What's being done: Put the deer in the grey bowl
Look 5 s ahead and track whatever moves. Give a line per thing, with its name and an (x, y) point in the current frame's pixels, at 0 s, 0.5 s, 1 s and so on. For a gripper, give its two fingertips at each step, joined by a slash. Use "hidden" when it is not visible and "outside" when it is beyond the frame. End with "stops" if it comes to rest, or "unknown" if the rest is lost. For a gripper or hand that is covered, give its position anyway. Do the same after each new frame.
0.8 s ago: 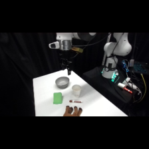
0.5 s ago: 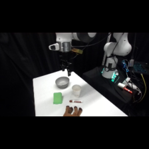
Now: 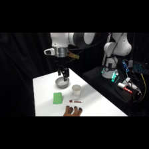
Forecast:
brown plush deer: (71, 115) (71, 115) (71, 115) (71, 115) (71, 115) (71, 114) (71, 114) (70, 113) (58, 103) (47, 90) (47, 80)
gripper: (60, 75)/(65, 80) (58, 83)/(65, 89) (59, 94)/(69, 102) (59, 107)/(69, 115) (57, 114)/(67, 122) (57, 115)/(66, 122) (60, 118)/(65, 122) (63, 115)/(64, 116) (55, 105)/(57, 106) (44, 88)/(45, 88) (42, 75)/(43, 76)

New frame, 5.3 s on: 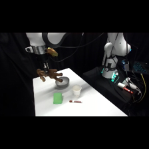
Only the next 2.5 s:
brown plush deer: (49, 74) (56, 73) (60, 75) (61, 79) (59, 82) (59, 82)
gripper: (47, 73)/(47, 73) (53, 71)/(54, 71) (58, 73)/(58, 74) (60, 75)/(60, 76) (60, 74)/(61, 78) (59, 70)/(60, 74)

